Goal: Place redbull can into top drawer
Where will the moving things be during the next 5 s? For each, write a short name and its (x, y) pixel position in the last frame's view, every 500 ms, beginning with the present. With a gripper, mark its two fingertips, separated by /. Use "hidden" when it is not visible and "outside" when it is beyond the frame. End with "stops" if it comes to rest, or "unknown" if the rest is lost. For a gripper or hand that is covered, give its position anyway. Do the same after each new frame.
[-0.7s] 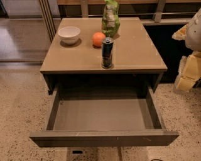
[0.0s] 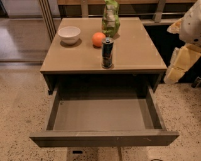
robot gripper: (167, 81)/(168, 30) (153, 72)/(157, 26) (140, 64)/(147, 21) (135, 64)/(143, 24) (125, 62)/(133, 25) (118, 62)/(125, 26) (112, 62)/(118, 28) (107, 62)/(111, 30) (103, 58)/(107, 34) (102, 54)/(105, 38) (102, 57)/(106, 40)

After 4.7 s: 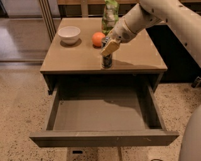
blue and silver Red Bull can: (107, 52) (107, 56) (108, 60) (109, 67) (110, 79) (111, 90) (112, 97) (112, 101) (112, 103) stops
robot gripper: (102, 54)/(106, 38) (102, 58)/(106, 41) (102, 62)/(106, 45) (103, 69)/(107, 52) (105, 81)/(108, 65) (106, 92)/(108, 79) (107, 99)/(109, 85) (108, 103)/(109, 89) (109, 106)/(110, 92) stops

